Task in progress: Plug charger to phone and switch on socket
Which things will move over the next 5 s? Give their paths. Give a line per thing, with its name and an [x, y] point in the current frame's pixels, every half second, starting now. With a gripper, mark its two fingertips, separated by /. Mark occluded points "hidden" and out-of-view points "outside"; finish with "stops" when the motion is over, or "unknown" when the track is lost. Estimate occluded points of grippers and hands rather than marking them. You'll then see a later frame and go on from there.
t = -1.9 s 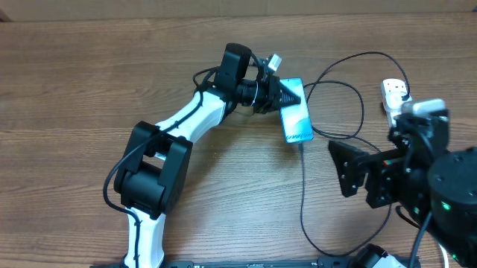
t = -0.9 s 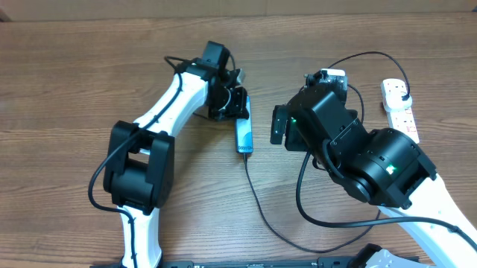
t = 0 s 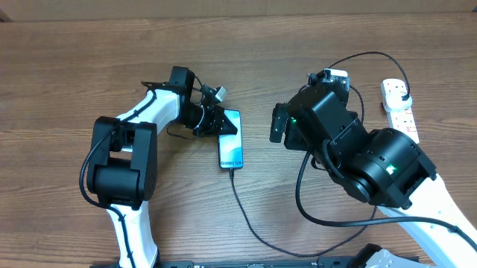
blue-screen smartphone: [230, 139] [235, 138] [241, 141] [244, 143] [245, 144] [245, 144] [244, 144] [240, 139] [247, 141] stops
robot's left gripper: [236, 130]/[236, 130] [240, 130]/[241, 130] [250, 133]/[252, 132] [248, 136]/[258, 129] [247, 136]/[269, 123] [244, 136]/[267, 122] [243, 135]/[267, 124] [231, 132]/[259, 125] [232, 130]/[261, 130] [217, 132]/[248, 134] [140, 99]/[190, 99]
robot's right gripper: [280, 116]/[326, 120] [280, 116]/[326, 120] [280, 117]/[327, 121] [281, 116]/[327, 120] [282, 118]/[329, 122] [282, 118]/[329, 122] [282, 118]/[328, 122] [278, 111]/[324, 116] [277, 110]/[323, 115] [296, 103]/[341, 113] [429, 103]/[433, 107]

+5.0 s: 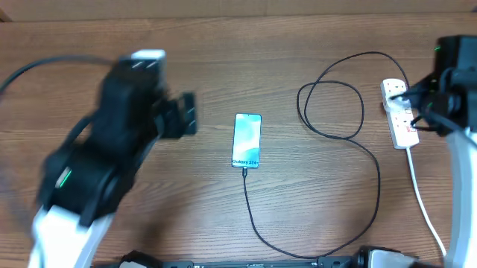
robot's left gripper: [140, 99]/[190, 99] [92, 127]/[150, 123] [52, 145]/[111, 130] [13, 195]/[76, 175] [19, 210]/[81, 190] outside/[94, 264] outside outside outside outside [43, 250]/[94, 233]
robot's right gripper: [429, 103]/[433, 107] [436, 106]/[436, 106] [416, 114]/[416, 114] [413, 109]/[413, 109] [405, 113]/[405, 113] [408, 111]/[408, 111] [411, 109]/[411, 109] [401, 115]/[401, 115] [432, 79]/[432, 79] outside outside

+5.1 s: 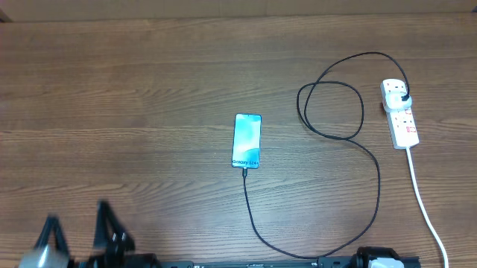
robot's left gripper: [53, 218]/[102, 202] [107, 154]/[147, 148] [116, 154]/[154, 149] [119, 157]/[158, 152] [122, 160]/[160, 155] [124, 159]/[164, 157] stops
robot's right gripper: outside outside outside outside outside outside outside outside [376, 170]/[417, 156] [365, 142]/[400, 142] [358, 142]/[391, 144]

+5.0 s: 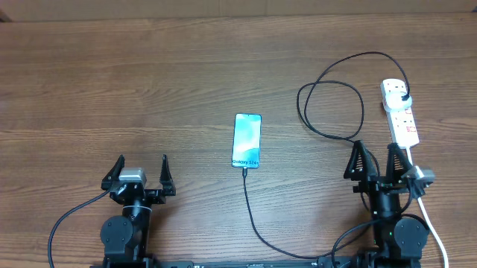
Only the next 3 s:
robot's right gripper: [358, 142]/[391, 144] [351, 147]/[386, 150] [350, 148]/[387, 150] [342, 151]/[383, 147] stops

